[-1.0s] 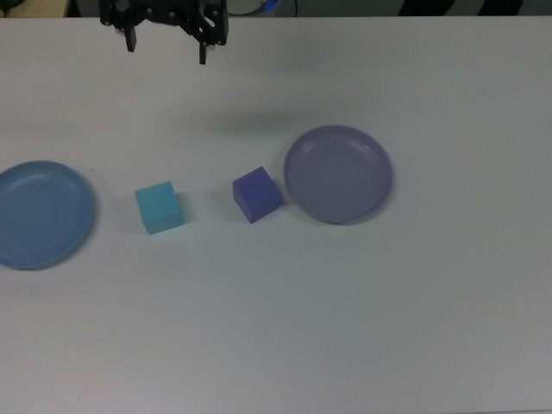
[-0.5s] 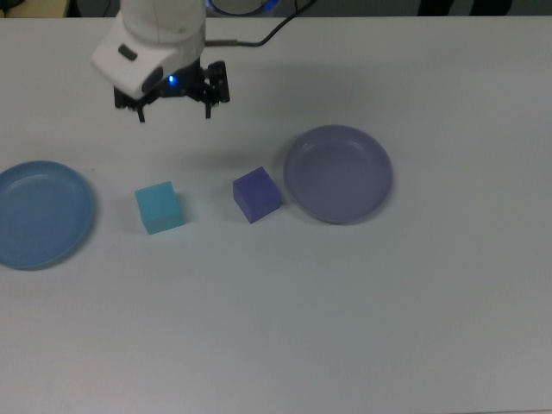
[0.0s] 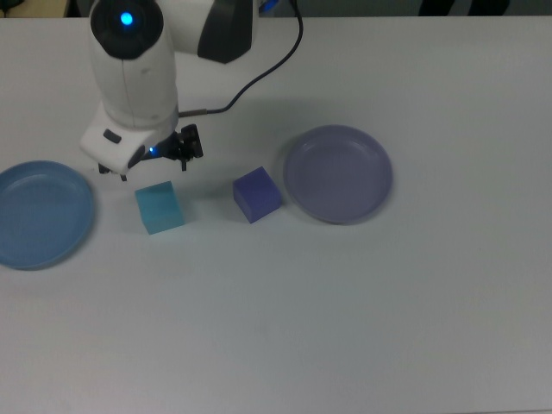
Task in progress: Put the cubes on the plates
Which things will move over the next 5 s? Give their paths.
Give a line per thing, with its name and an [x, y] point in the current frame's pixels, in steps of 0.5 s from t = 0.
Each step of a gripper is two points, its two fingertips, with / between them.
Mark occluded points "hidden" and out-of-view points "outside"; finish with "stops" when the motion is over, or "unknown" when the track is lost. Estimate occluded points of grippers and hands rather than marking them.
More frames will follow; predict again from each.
light blue cube: [160, 208] [160, 208] [148, 208] [80, 198] [20, 208] [29, 223] stops
purple cube: [257, 195] [257, 195] [257, 195] [257, 195] [257, 195] [257, 195] [257, 195] [257, 195] [257, 195] [252, 198] [302, 151]
gripper: [128, 177]/[182, 168] [135, 201]/[185, 192] [134, 211]/[174, 204] [58, 186]/[97, 188] [10, 202]/[49, 205] outside/[54, 198] [165, 189]/[216, 173] [240, 183]/[286, 164] [226, 192]/[271, 175] [232, 191]/[261, 181] [282, 143]/[310, 131]

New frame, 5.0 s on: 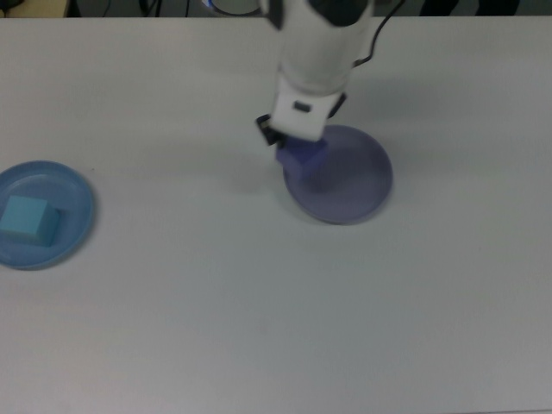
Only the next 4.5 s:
purple cube: [302, 151] [351, 149] [356, 173] stops
gripper: [282, 143]/[310, 131] [339, 153]/[370, 144] [328, 164]/[376, 156] [250, 100]/[309, 104] [203, 63]/[263, 73] [181, 57]/[242, 67] [147, 40]/[212, 48] [136, 27]/[202, 35] [140, 25]/[208, 32] [140, 25]/[208, 32]

